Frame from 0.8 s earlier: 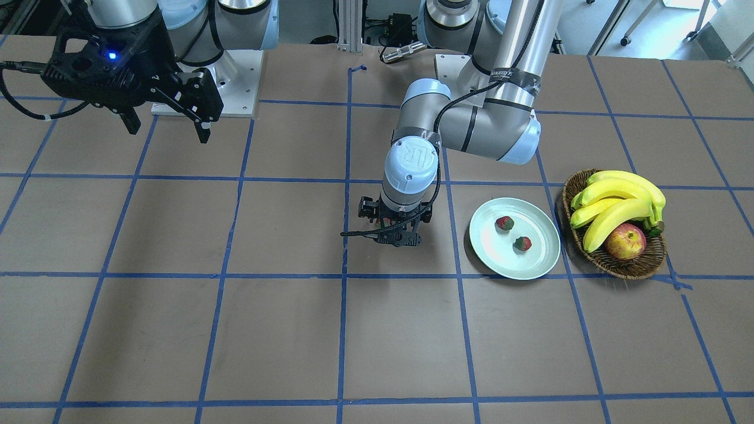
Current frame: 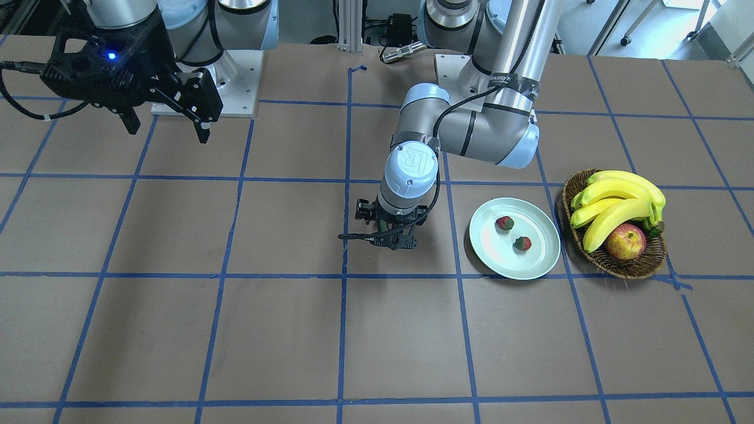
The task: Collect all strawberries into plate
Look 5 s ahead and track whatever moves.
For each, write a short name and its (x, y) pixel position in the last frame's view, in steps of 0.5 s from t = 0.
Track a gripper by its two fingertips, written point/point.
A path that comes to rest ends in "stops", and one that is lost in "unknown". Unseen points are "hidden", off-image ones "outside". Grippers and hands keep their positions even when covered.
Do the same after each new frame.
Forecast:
red strawberry: hidden hidden hidden (463, 261) (480, 256) (498, 250) (509, 246) (489, 252) stops
robot's left gripper: (396, 199)/(362, 197) (388, 199)/(366, 198) (387, 210)/(374, 209) (447, 240)/(432, 239) (491, 234)/(477, 235) (505, 219)/(492, 219) (511, 215)/(488, 215) (550, 209)/(507, 209) (604, 176)/(551, 178) (580, 169)/(524, 173) (552, 151)/(495, 151)

